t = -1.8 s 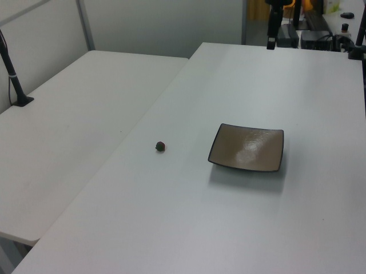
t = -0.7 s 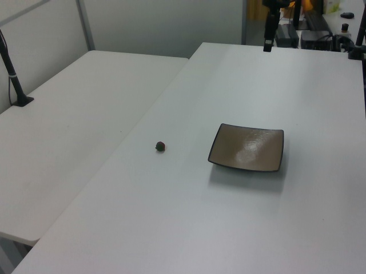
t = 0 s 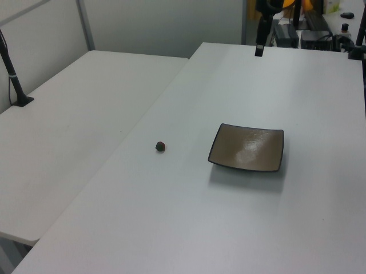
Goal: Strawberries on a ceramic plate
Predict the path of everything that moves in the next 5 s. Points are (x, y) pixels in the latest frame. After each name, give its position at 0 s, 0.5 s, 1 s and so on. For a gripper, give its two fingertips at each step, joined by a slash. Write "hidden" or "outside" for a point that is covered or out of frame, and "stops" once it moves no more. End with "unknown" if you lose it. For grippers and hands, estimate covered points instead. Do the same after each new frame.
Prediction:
red and green strawberry: (160, 147) (160, 147) (160, 147) (160, 147) (160, 147) (160, 147) (160, 147) (160, 147) (160, 147) (160, 147) (158, 133)
gripper: (260, 46)/(257, 57) (246, 50)/(243, 61) (230, 54)/(223, 65) (222, 77)/(214, 88) (197, 90)/(187, 101) (180, 105)/(169, 115) (169, 124)/(158, 134) (165, 137)/(155, 149) (163, 140)/(155, 150) (160, 144)/(156, 150) (159, 142)/(156, 148)

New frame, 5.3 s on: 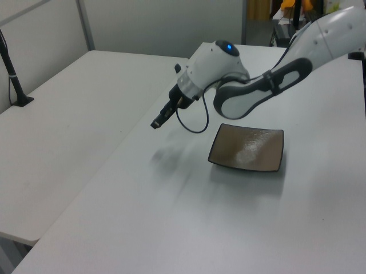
red and green strawberry: (157, 124) (183, 101) (220, 83) (257, 86) (270, 101) (266, 121) (252, 136) (242, 147) (243, 150) (244, 150) (246, 150)
gripper: (157, 121)/(153, 127) (184, 97)/(180, 103) (220, 80)/(217, 85) (259, 82)/(258, 87) (270, 101)/(271, 107) (265, 120)/(267, 126) (251, 134)/(251, 140) (241, 145)/(240, 152) (240, 139)/(239, 153) (235, 113)/(233, 128) (261, 73)/(257, 85)

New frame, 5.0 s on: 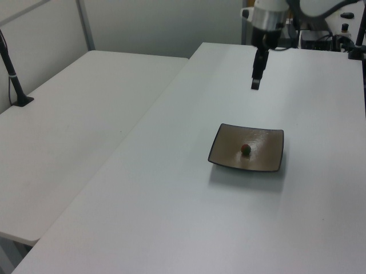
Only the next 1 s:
gripper: (259, 76)/(255, 88) (278, 54)/(272, 64) (276, 48)/(270, 58)

